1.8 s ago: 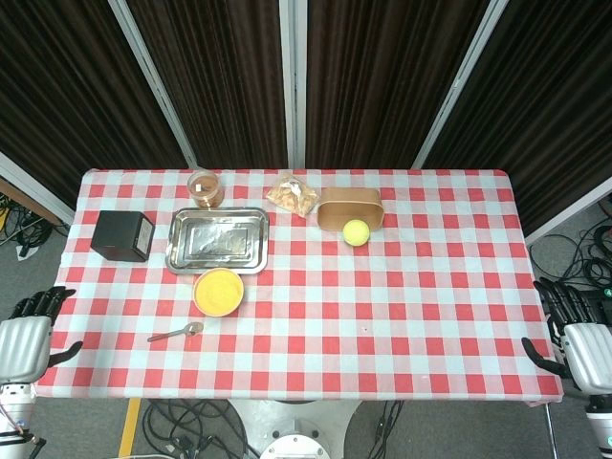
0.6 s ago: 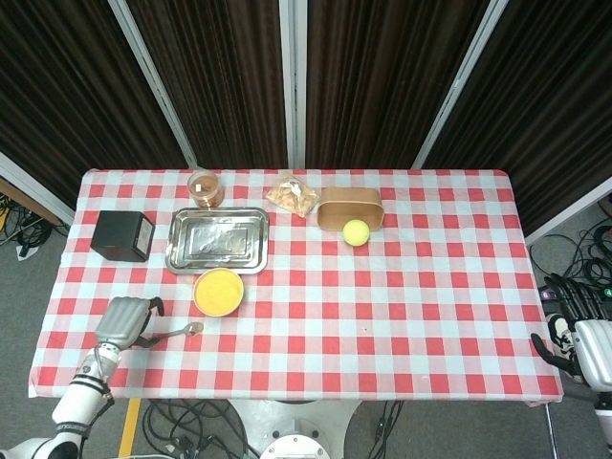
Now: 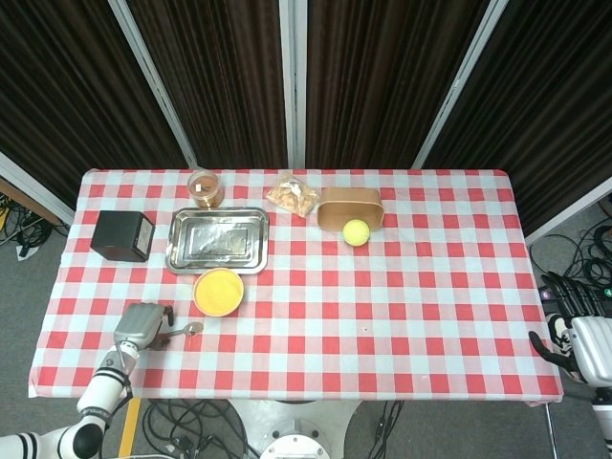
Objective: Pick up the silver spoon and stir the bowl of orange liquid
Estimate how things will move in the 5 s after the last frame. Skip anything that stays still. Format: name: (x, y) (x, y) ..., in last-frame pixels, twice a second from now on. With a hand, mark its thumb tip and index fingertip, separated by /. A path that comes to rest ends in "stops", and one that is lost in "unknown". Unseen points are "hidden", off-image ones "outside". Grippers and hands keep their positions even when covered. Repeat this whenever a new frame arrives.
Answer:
silver spoon: (178, 332) (180, 332) (172, 323) (174, 311) (203, 293) stops
left robot hand: (168, 340)/(171, 323) (171, 341)/(174, 330) (161, 329)/(165, 319) (163, 314)/(168, 304) (192, 295)/(197, 284) (196, 294)/(207, 270) (194, 294)/(202, 274) (192, 293)/(197, 280) (190, 292)/(195, 281) (189, 291)/(194, 281) (189, 286)/(194, 277)
right robot hand: (531, 333)/(542, 276) (531, 333)/(542, 276) (533, 334)/(545, 277) (536, 334)/(549, 277) (540, 333)/(553, 276) (544, 330)/(559, 273) stops

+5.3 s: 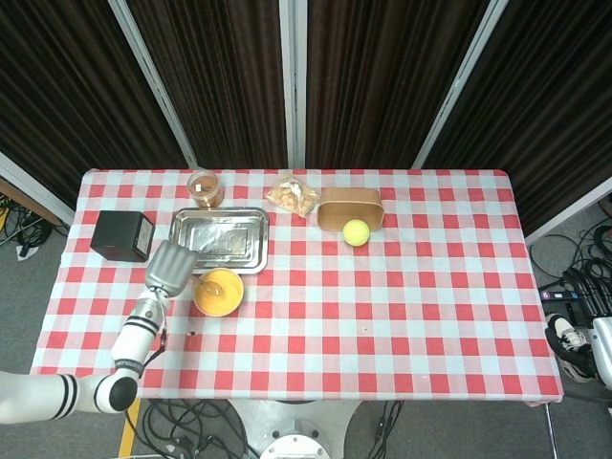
silver spoon: (201, 282) (203, 283) (211, 290) (213, 292) (206, 286) (204, 281) (211, 290) (208, 287) (201, 281) (202, 281) (206, 281)
left robot hand: (188, 280)/(193, 272) (196, 282)/(201, 273) (204, 287)/(209, 278) (205, 289)/(210, 279) (197, 284)/(202, 275) (198, 280)/(204, 271) (205, 286)/(210, 276) (195, 284)/(201, 274) (190, 279)/(195, 270) (198, 280)/(205, 269) (204, 279)/(211, 268)

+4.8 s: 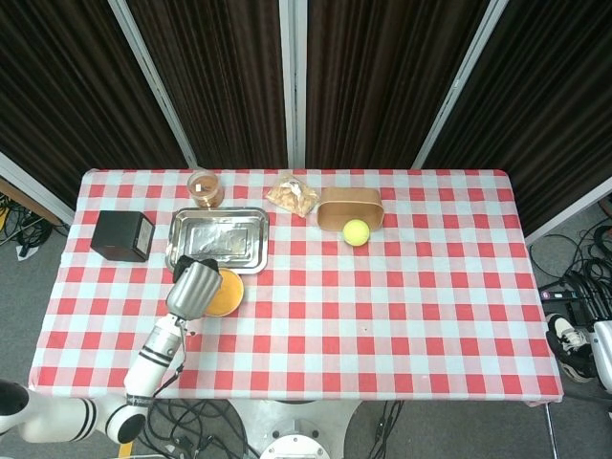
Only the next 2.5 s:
silver spoon: (207, 284) (205, 276) (203, 273) (210, 258) (219, 248) (219, 244)
left robot hand: (206, 282)/(213, 271) (202, 274)/(208, 263) (200, 272)/(206, 260) (198, 260)/(204, 249) (208, 249)/(210, 227) (166, 254)/(168, 214)

